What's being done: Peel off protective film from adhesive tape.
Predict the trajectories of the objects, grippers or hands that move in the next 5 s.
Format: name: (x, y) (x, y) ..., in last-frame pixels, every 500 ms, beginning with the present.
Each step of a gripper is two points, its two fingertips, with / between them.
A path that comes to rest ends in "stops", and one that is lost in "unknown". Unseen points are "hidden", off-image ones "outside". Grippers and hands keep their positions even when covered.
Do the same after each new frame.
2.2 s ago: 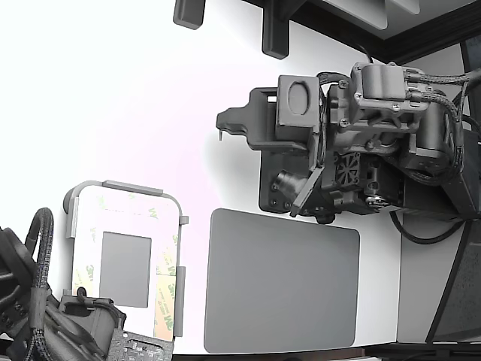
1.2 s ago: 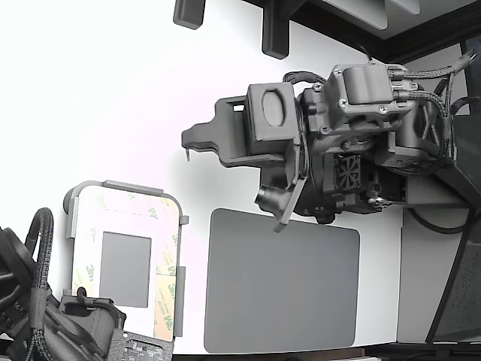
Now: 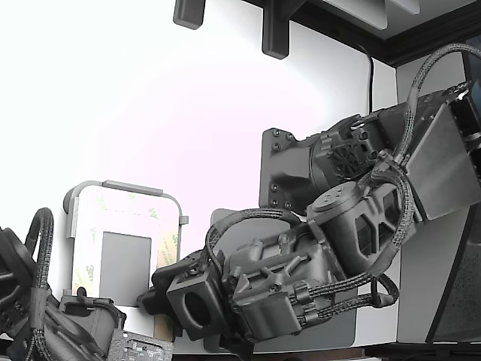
right gripper: (138, 302)/(141, 303) (137, 317)/(140, 318) (134, 321)/(138, 321) (135, 324)/(138, 324) (136, 325)/(139, 325) (136, 325)/(140, 325) (137, 327)/(140, 327) (136, 328)/(140, 328) (136, 326)/(139, 326) stops

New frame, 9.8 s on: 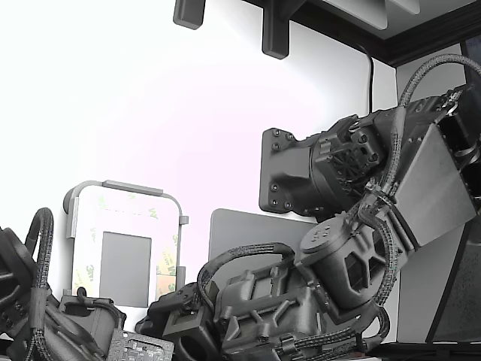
right gripper: (136, 329)/(140, 329) (139, 329)/(143, 329) (142, 329)/(145, 329) (144, 328)/(147, 327) (145, 327)/(148, 326) (146, 325)/(149, 324) (145, 323)/(148, 322) (142, 319)/(146, 318) (142, 316)/(145, 313) (153, 306)/(157, 299) (192, 266)/(196, 255)

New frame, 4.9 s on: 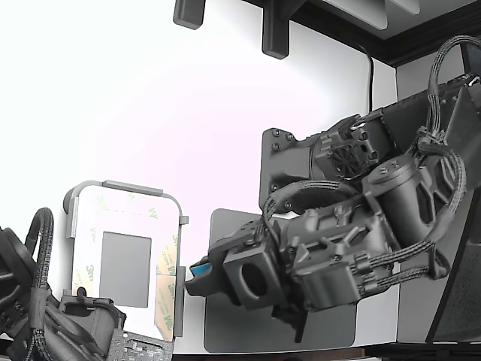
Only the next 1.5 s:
right gripper: (186, 287)/(191, 269) (217, 182)/(217, 199) (232, 110)/(228, 146) (227, 95)/(221, 128)

